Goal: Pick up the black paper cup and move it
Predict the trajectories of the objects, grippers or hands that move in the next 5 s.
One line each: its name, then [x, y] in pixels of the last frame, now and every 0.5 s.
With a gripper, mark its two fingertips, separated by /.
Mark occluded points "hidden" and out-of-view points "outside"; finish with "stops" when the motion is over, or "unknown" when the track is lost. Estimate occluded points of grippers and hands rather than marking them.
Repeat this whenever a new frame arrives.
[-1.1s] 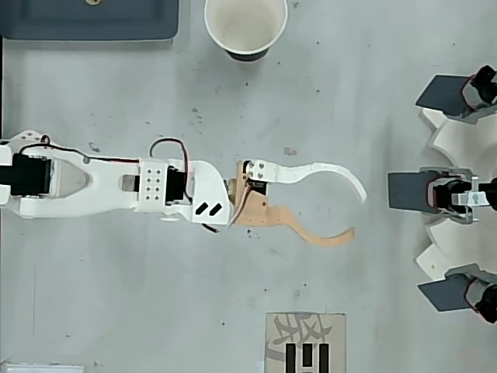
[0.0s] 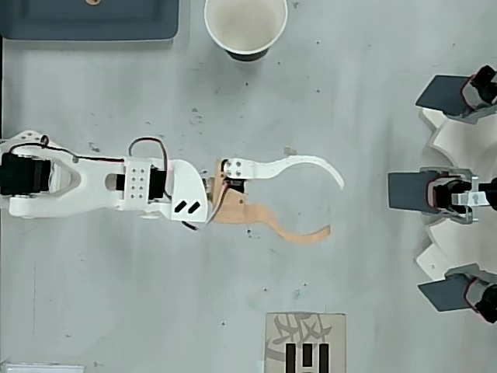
gripper: [313, 201]/[314, 189] [273, 202]/[274, 188] [246, 199]/[248, 173] [238, 169]/[235, 121] [227, 136]/[213, 79] [217, 103]/[193, 40] [234, 81]/[207, 19] [247, 59]/[218, 0] [257, 43]/outside [259, 38]/outside [258, 28]/outside

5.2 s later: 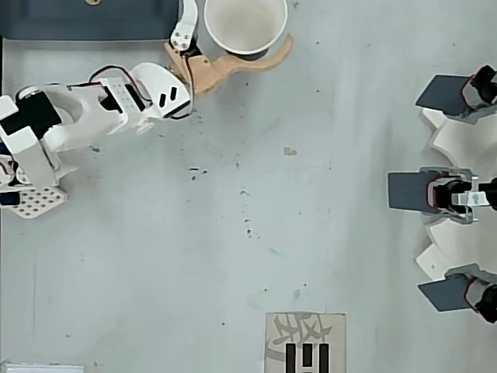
black paper cup with white interior: [246, 18] [250, 19] [255, 21] [250, 31] [240, 47] [233, 69] [230, 100] [229, 132] [236, 163] [262, 179] [296, 183]
gripper: [259, 26]/outside [261, 26]/outside [261, 26]/[253, 14] [261, 22]/[255, 12] [257, 46]/[251, 35] [240, 69]/[234, 58] [231, 94]/[227, 83] [238, 135]/[235, 123] [242, 167]/[241, 154] [265, 181]/[265, 168] [297, 185]/[297, 172]

